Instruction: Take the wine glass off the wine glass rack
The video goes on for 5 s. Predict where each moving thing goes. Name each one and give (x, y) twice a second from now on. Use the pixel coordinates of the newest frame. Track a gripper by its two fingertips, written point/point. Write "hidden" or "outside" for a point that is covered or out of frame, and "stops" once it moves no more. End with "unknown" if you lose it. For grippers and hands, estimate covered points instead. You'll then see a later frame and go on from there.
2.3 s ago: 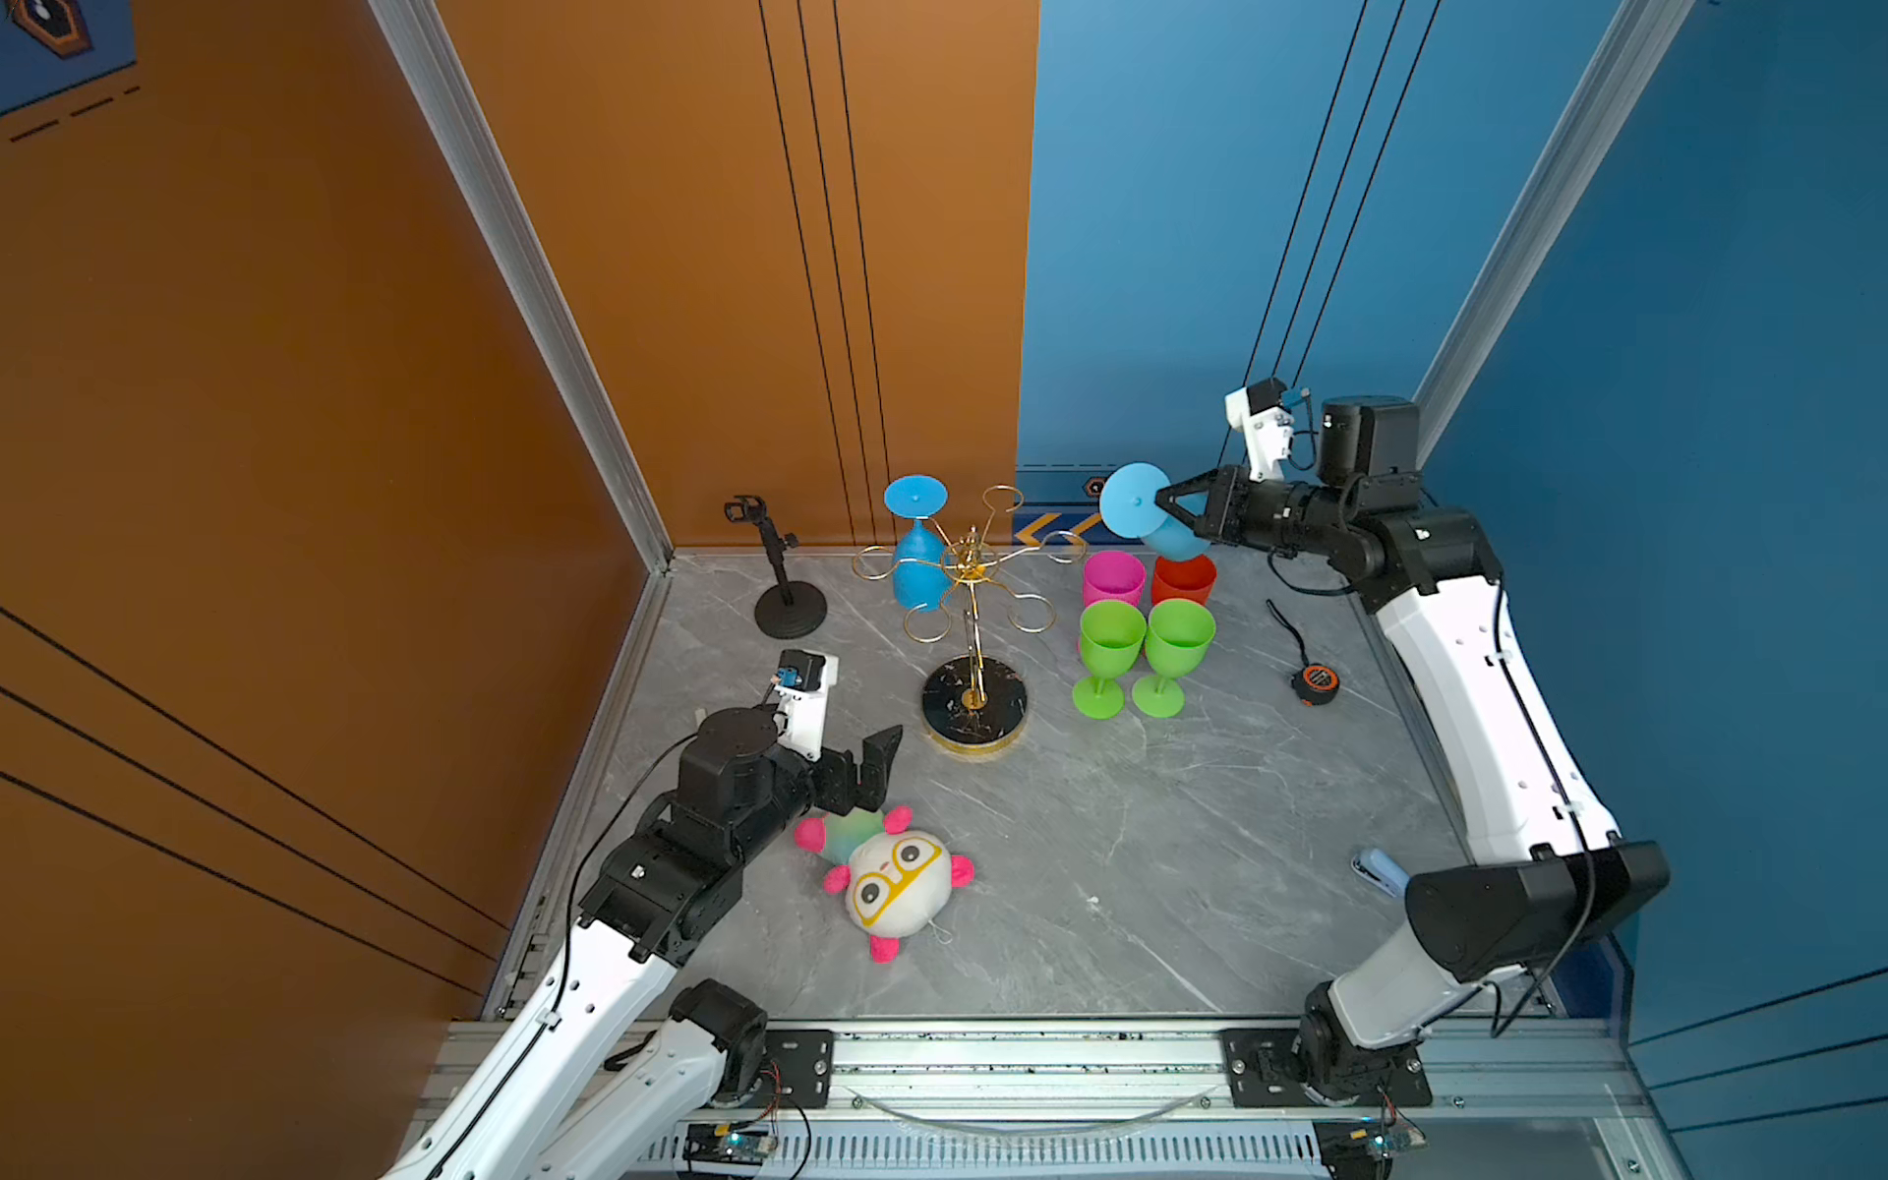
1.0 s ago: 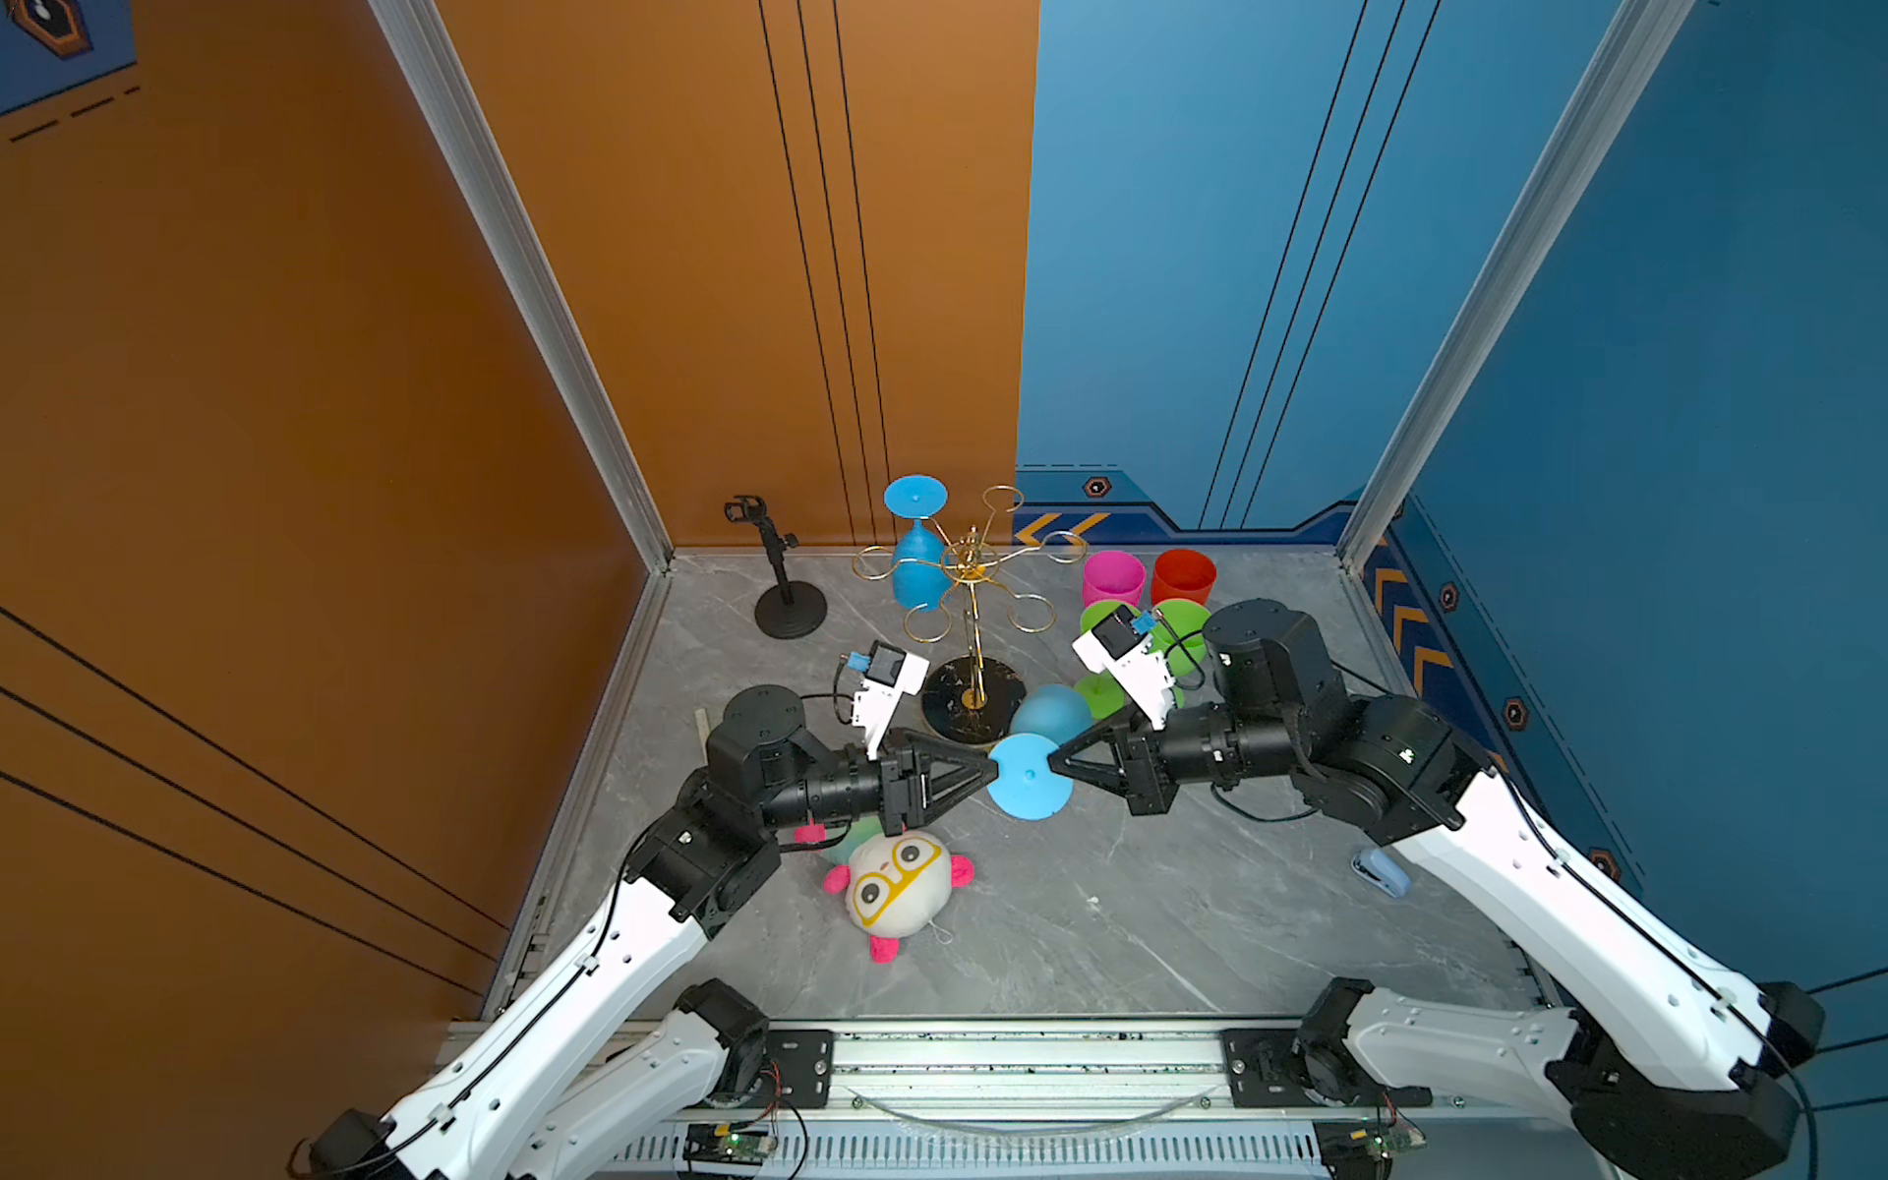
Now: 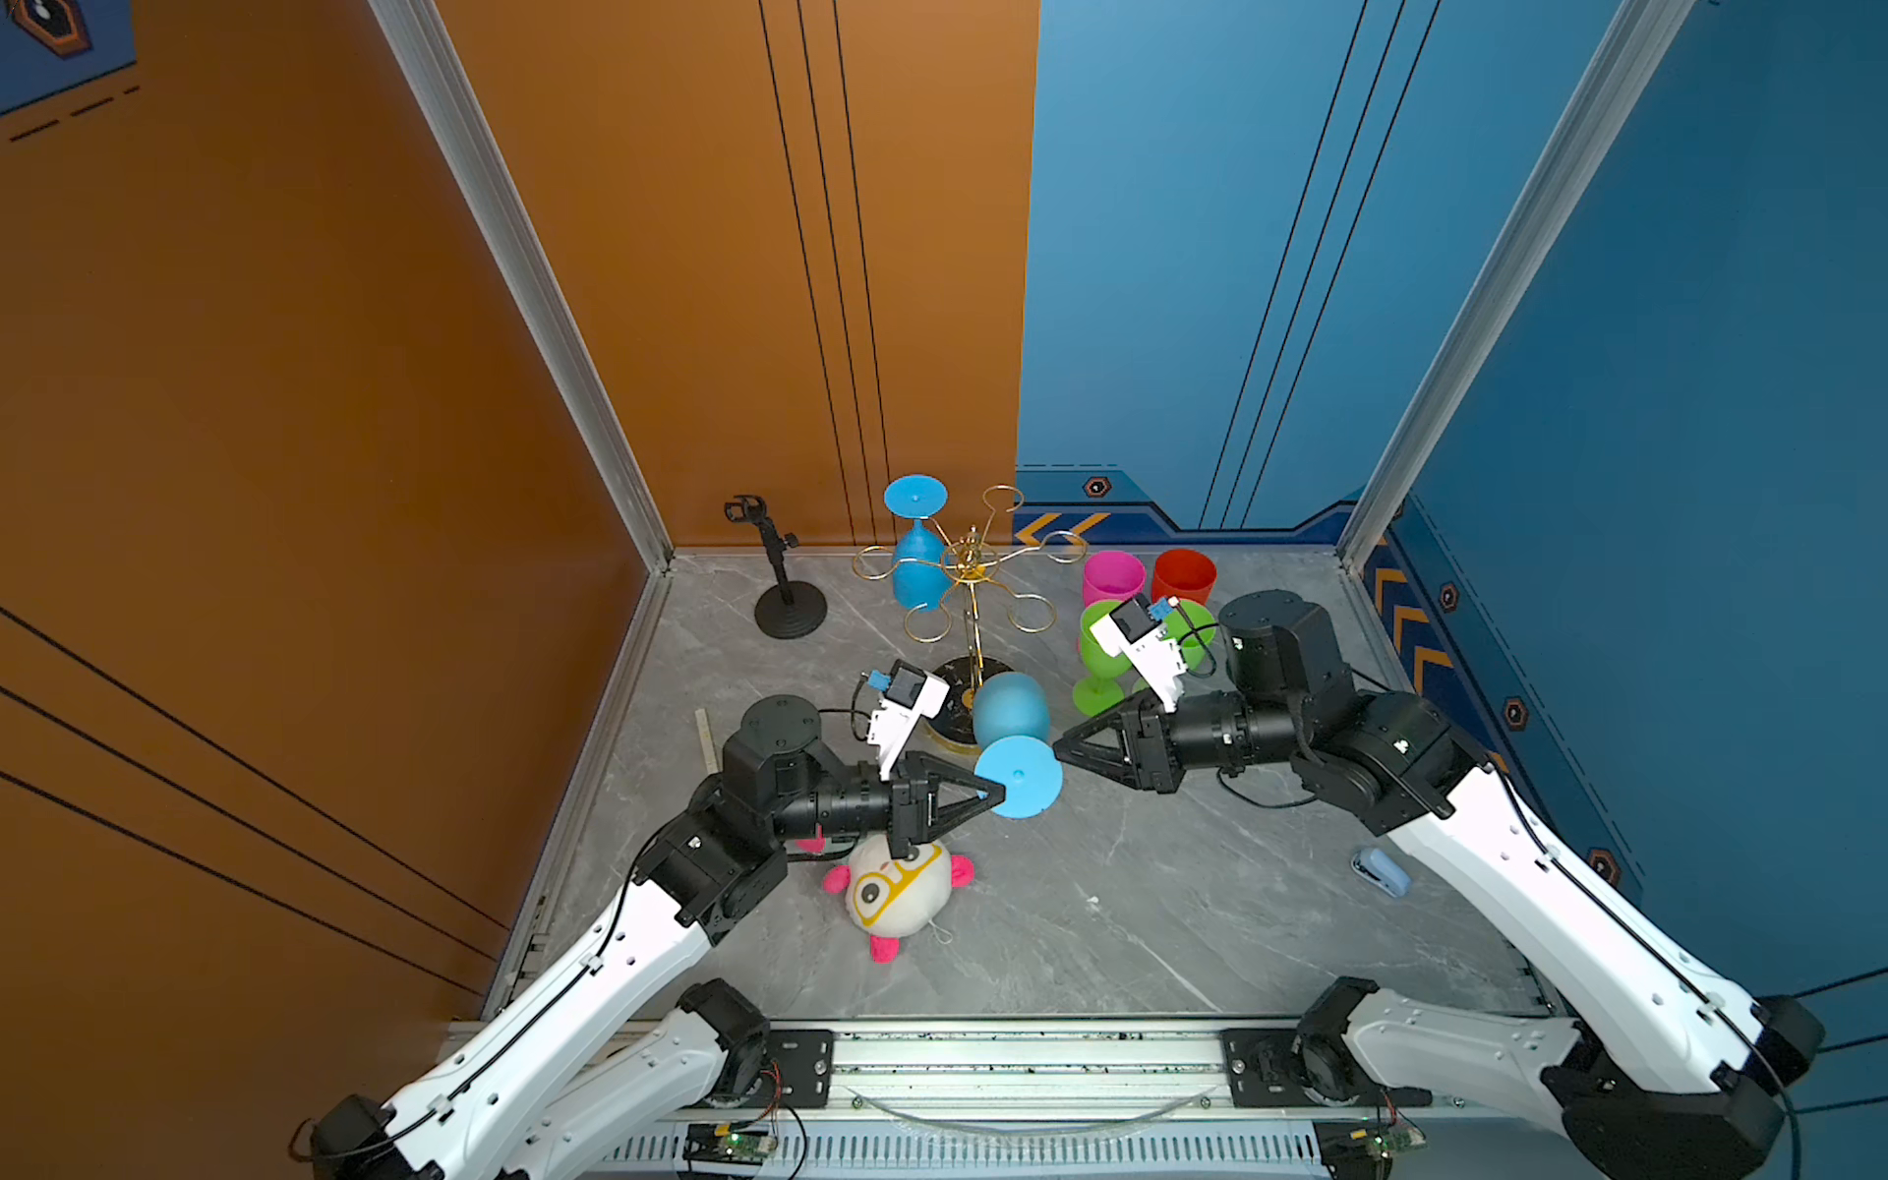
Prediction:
light blue wine glass: (1015, 737) (995, 757) (1004, 777) (1021, 796) (1018, 794) (1022, 784) (1035, 776) (1053, 758) (1118, 729) stops
robot's left gripper: (1003, 794)/(1004, 795) (987, 839)/(988, 841) (986, 883)/(987, 886) (972, 883)/(972, 886) (947, 866)/(947, 869) (948, 844)/(947, 846) (954, 833)/(953, 835) (966, 819)/(950, 854) (941, 766)/(965, 845) (831, 718)/(917, 765) (792, 735)/(881, 758)
robot's right gripper: (1056, 750)/(1065, 742) (1091, 723)/(1112, 716) (1082, 705)/(1108, 710) (1077, 698)/(1102, 705) (1064, 723)/(1082, 727) (1060, 745)/(1077, 748) (1074, 750)/(1075, 750) (1100, 735)/(1101, 735) (1163, 713)/(1164, 713) (1165, 700)/(1167, 700) (1148, 693)/(1150, 692)

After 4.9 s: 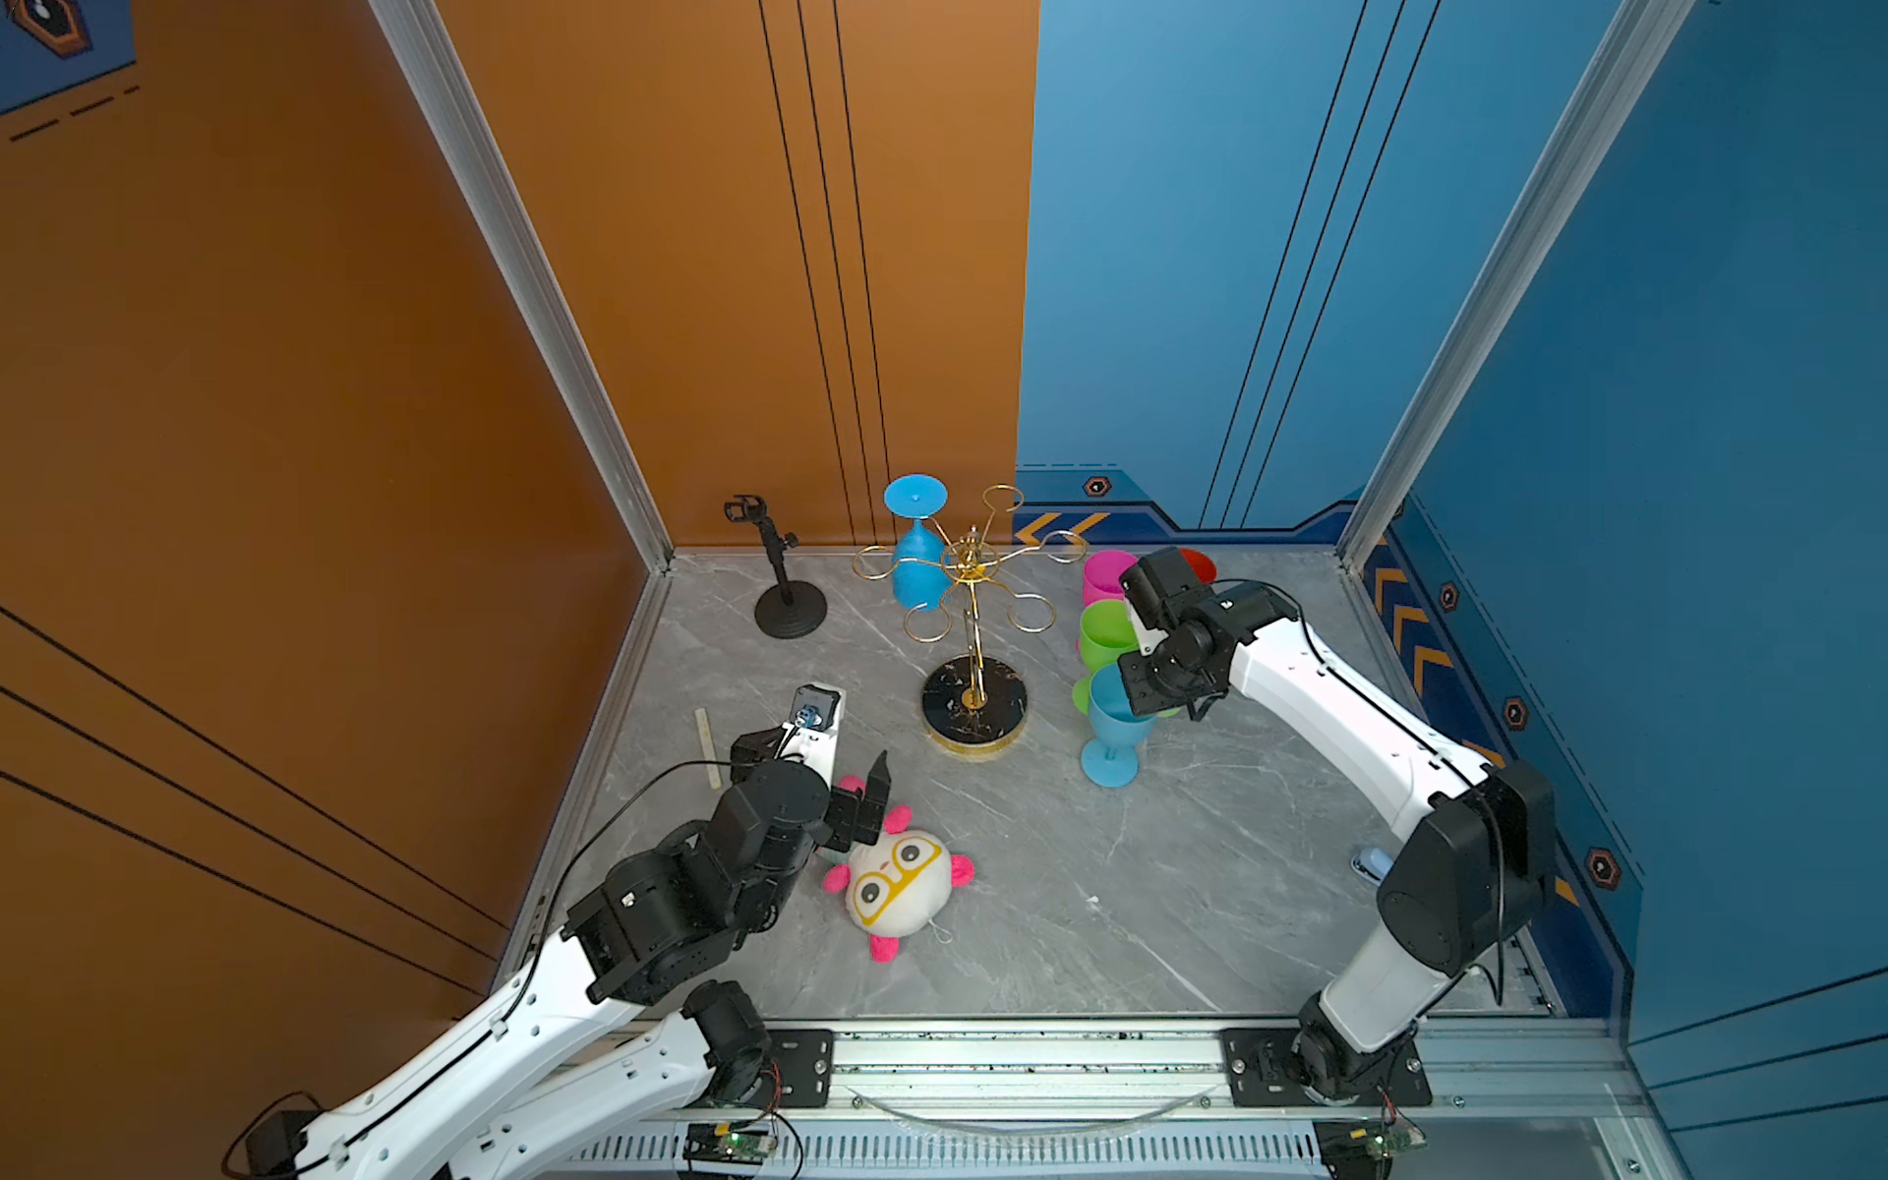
robot's left gripper: (793, 730)/(883, 757) (777, 740)/(867, 756) (749, 715)/(838, 713) (750, 605)/(817, 584) (814, 508)/(850, 490) (867, 499)/(888, 484) (885, 498)/(901, 485) (895, 502)/(903, 495) (901, 483)/(903, 481) stops
robot's right gripper: (1151, 692)/(1152, 692) (1145, 694)/(1147, 693) (1126, 696)/(1166, 686) (1141, 673)/(1212, 663) (1130, 684)/(1189, 675) (1130, 693)/(1186, 683) stops

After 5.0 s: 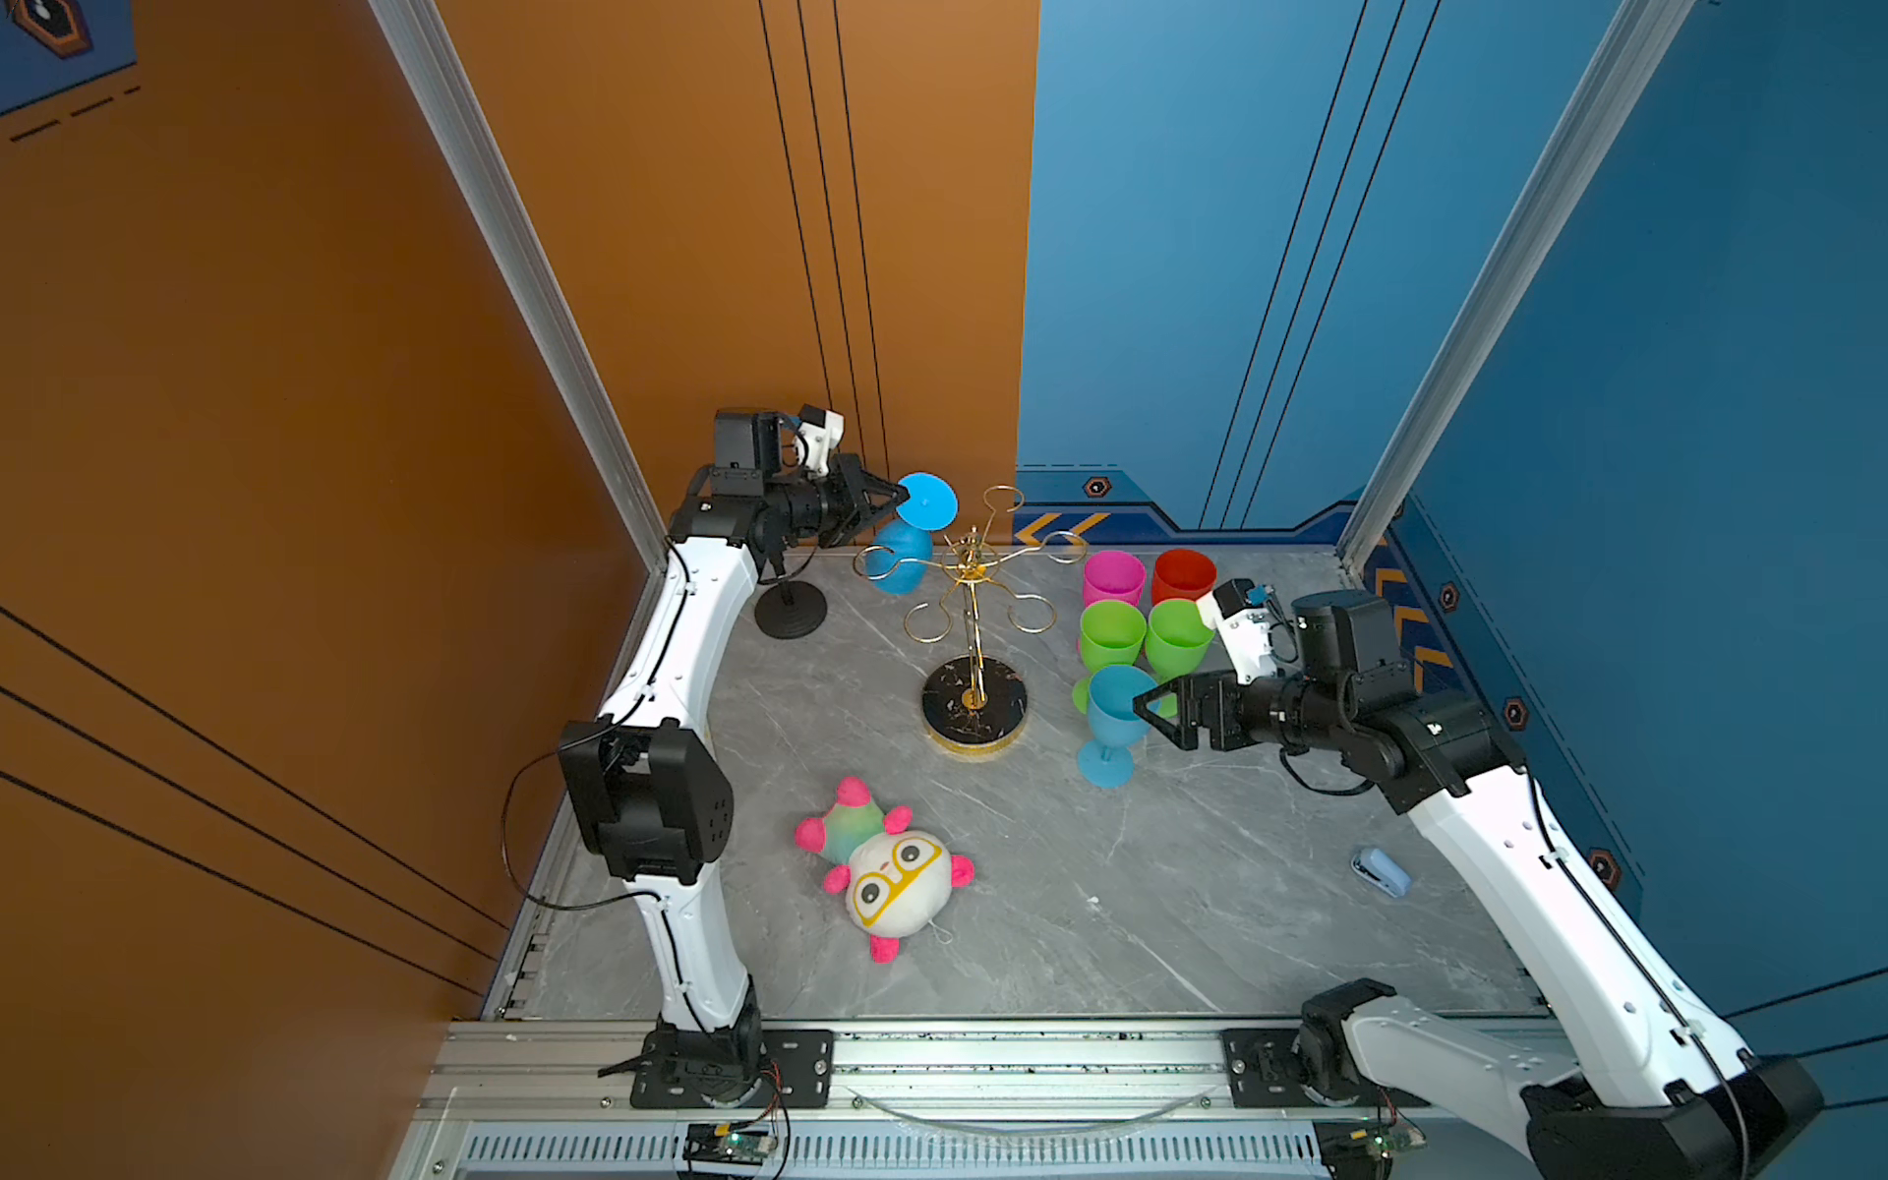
bright blue wine glass: (912, 537) (932, 534) (935, 503) (864, 486) (805, 526) (843, 618) (971, 754) (1023, 808) (1013, 780) (1018, 767) (1026, 761)
robot's left gripper: (908, 494)/(909, 493) (928, 493)/(930, 491) (931, 461)/(932, 460) (874, 444)/(876, 442) (792, 476)/(795, 475) (832, 629)/(835, 630) (974, 805)/(975, 809) (1013, 899)/(1014, 903) (988, 878)/(987, 881) (987, 858)/(986, 860) (984, 848)/(982, 850)
robot's right gripper: (1136, 704)/(1189, 696) (1141, 703)/(1195, 695) (1142, 706)/(1195, 699) (1144, 709)/(1197, 703) (1141, 707)/(1192, 702) (1134, 704)/(1185, 704) (1124, 693)/(1171, 700) (1106, 670)/(1146, 681) (1063, 701)/(1099, 707) (1056, 718)/(1088, 721) (1063, 729)/(1081, 730)

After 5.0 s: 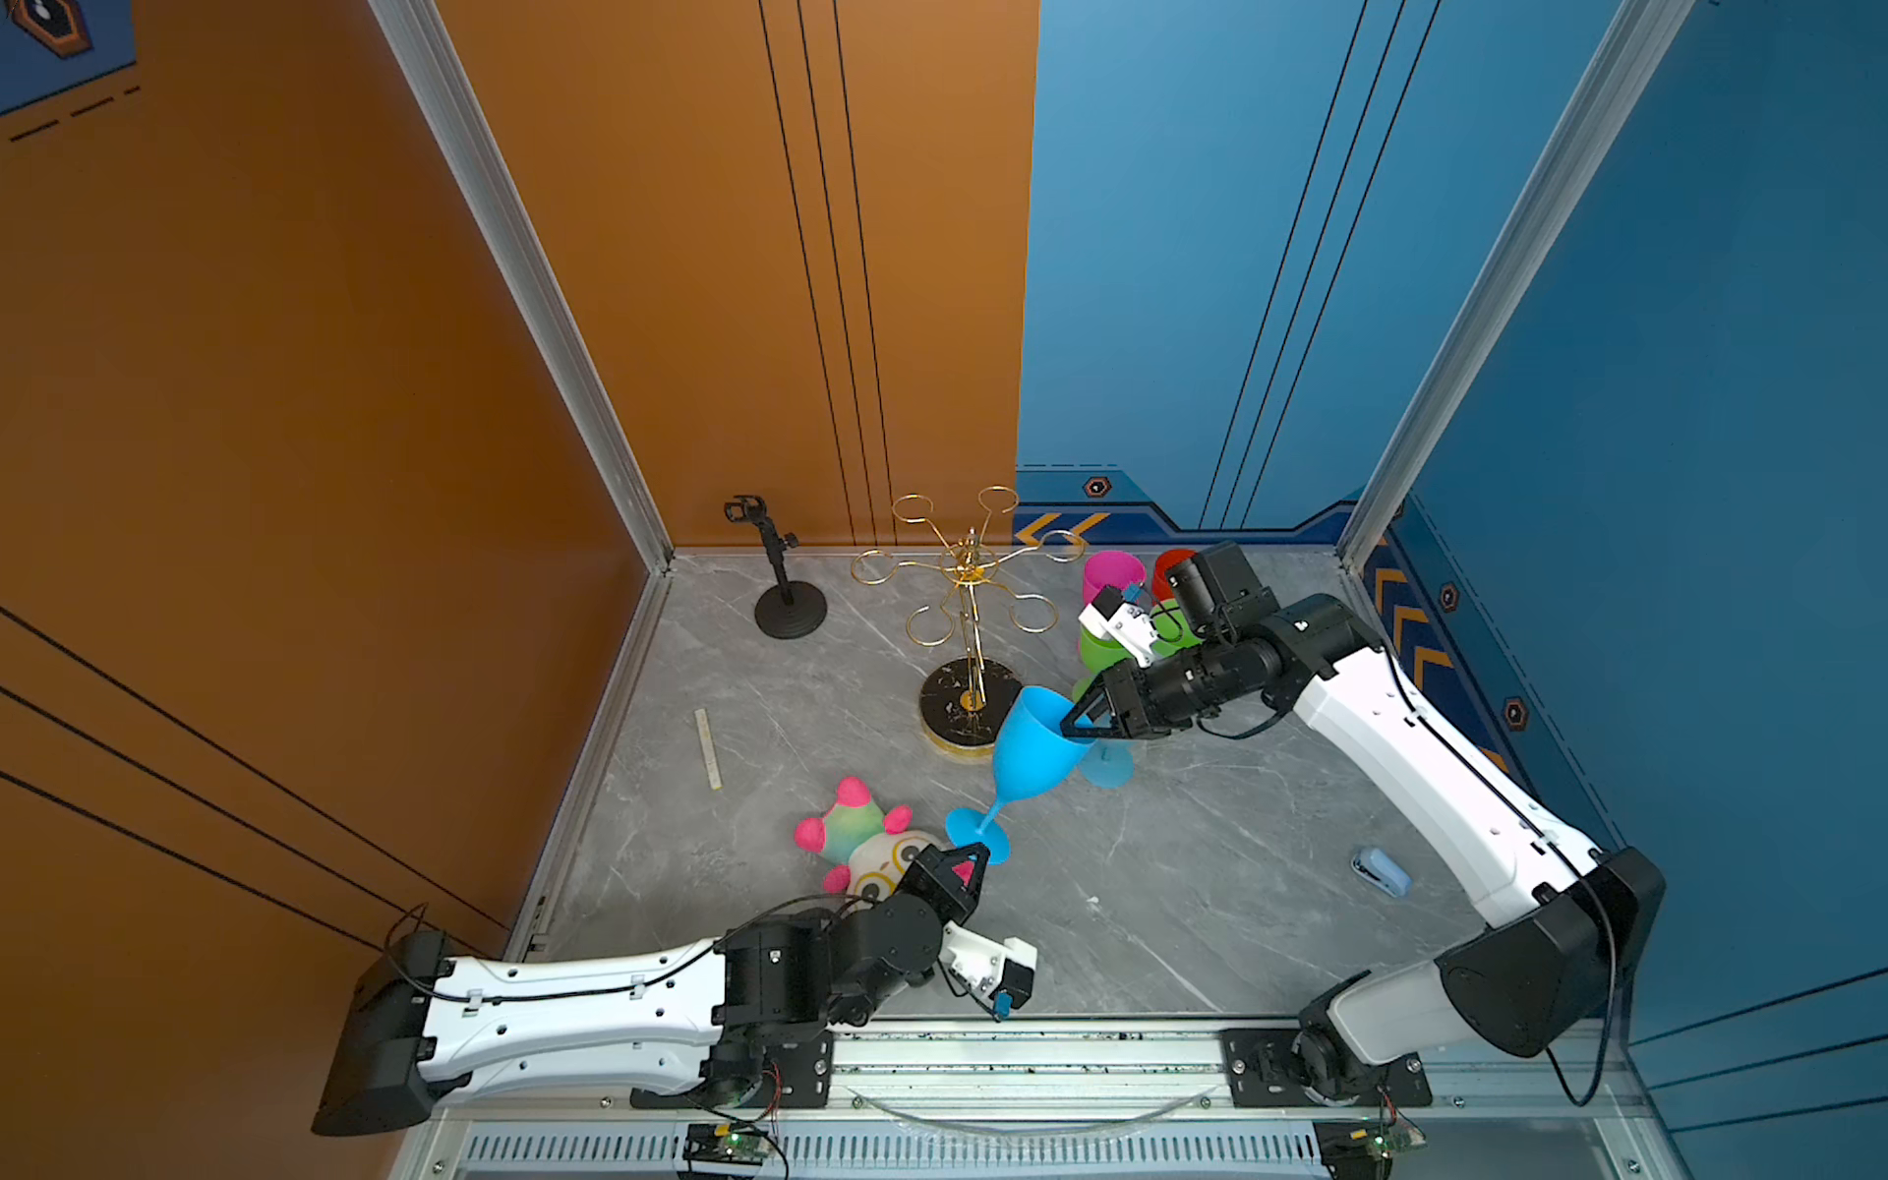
bright blue wine glass: (1027, 761) (1027, 763) (1039, 760) (1078, 751) (1126, 757) (1176, 740) (1189, 721) stops
robot's left gripper: (984, 848)/(982, 850) (974, 843)/(972, 846) (977, 829)/(962, 848) (970, 771)/(988, 846) (897, 724)/(962, 799) (836, 707)/(917, 748) (762, 700)/(847, 710) (741, 704)/(824, 705) (730, 703)/(813, 699) (711, 714)/(792, 705) (706, 724)/(781, 714)
robot's right gripper: (1064, 730)/(1080, 730) (1072, 734)/(1074, 734) (1078, 734)/(1079, 734) (1125, 716)/(1126, 715) (1171, 728)/(1173, 728) (1235, 713)/(1237, 713) (1236, 697)/(1239, 697) (1226, 690)/(1229, 690) (1223, 698)/(1228, 698) (1209, 691)/(1259, 689) (1256, 667)/(1337, 682)

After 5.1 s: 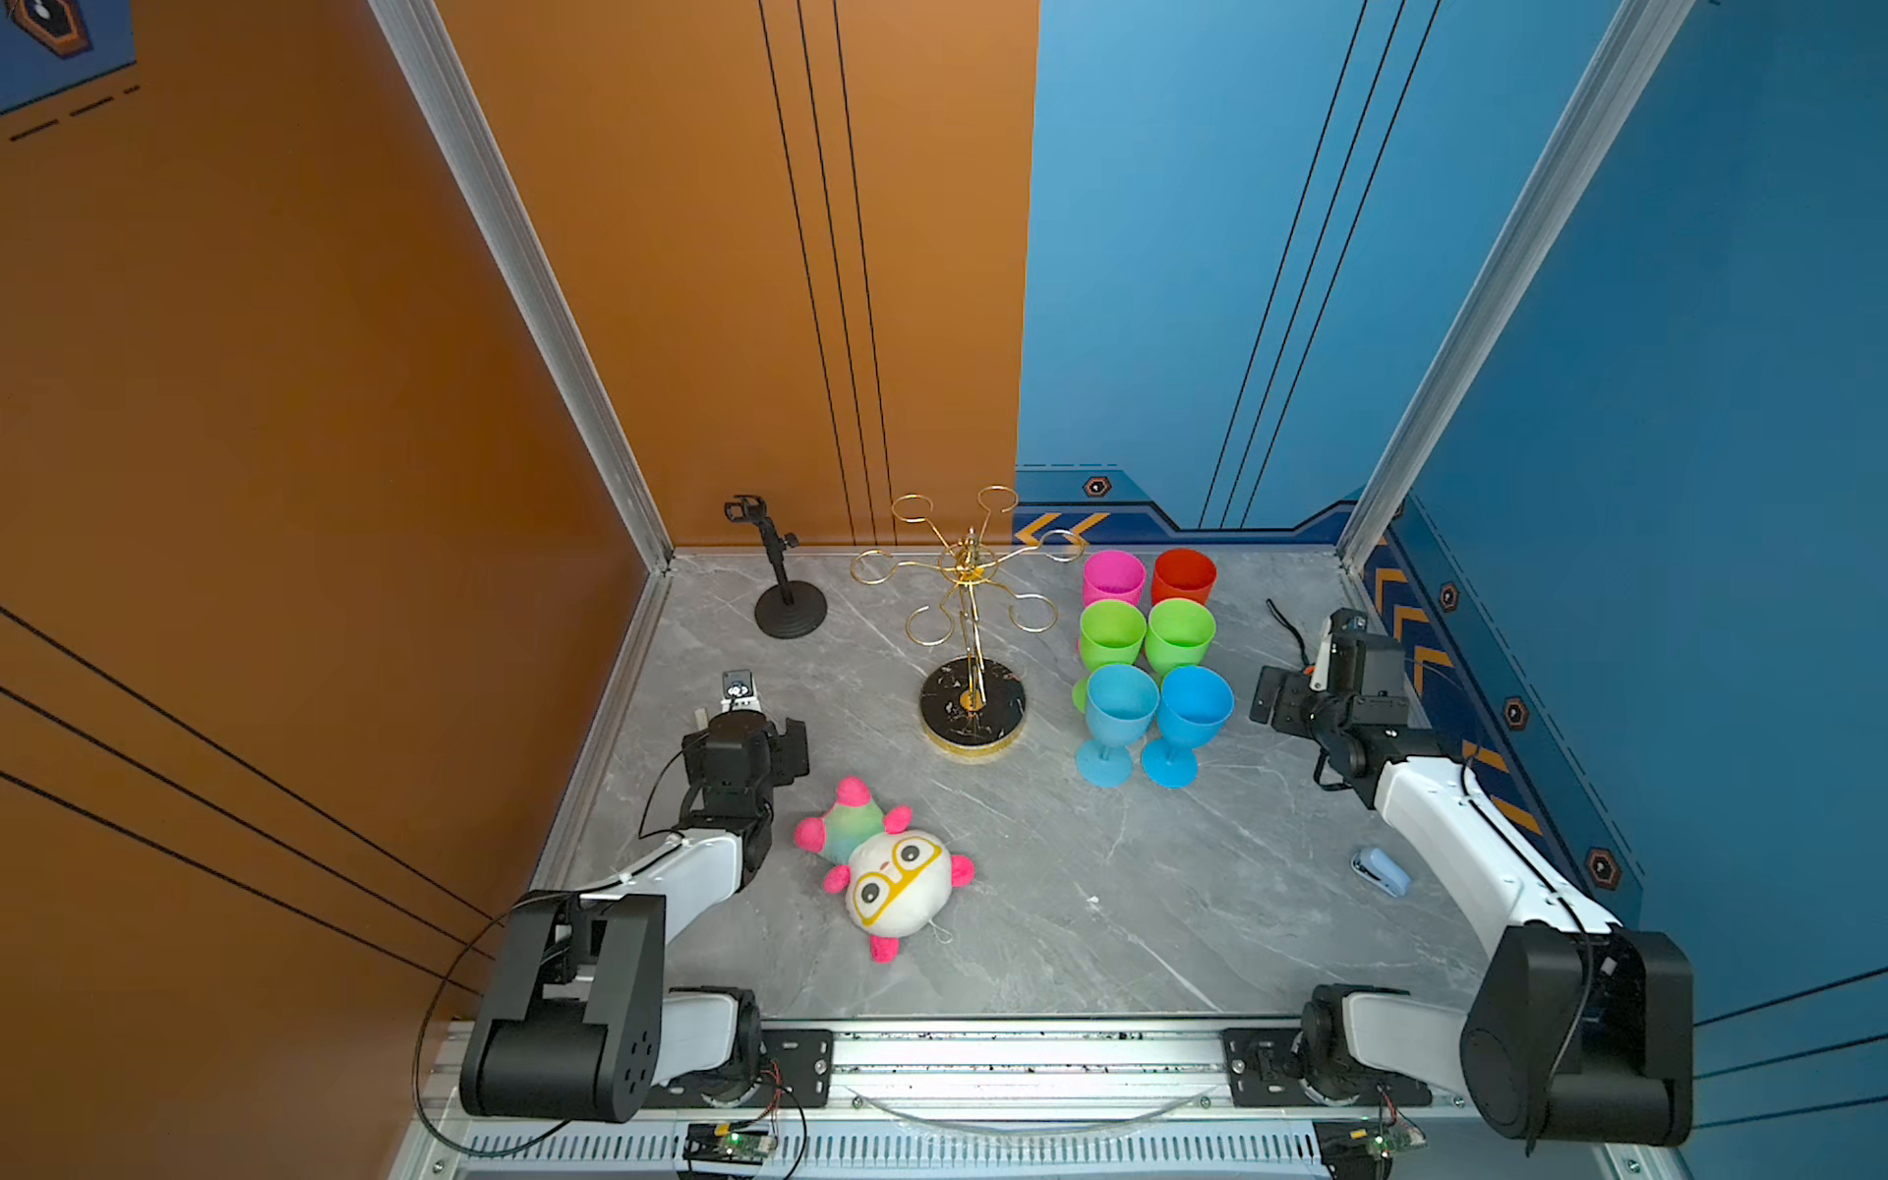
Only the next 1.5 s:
robot's right gripper: (1261, 684)/(1339, 702) (1240, 709)/(1314, 725) stops

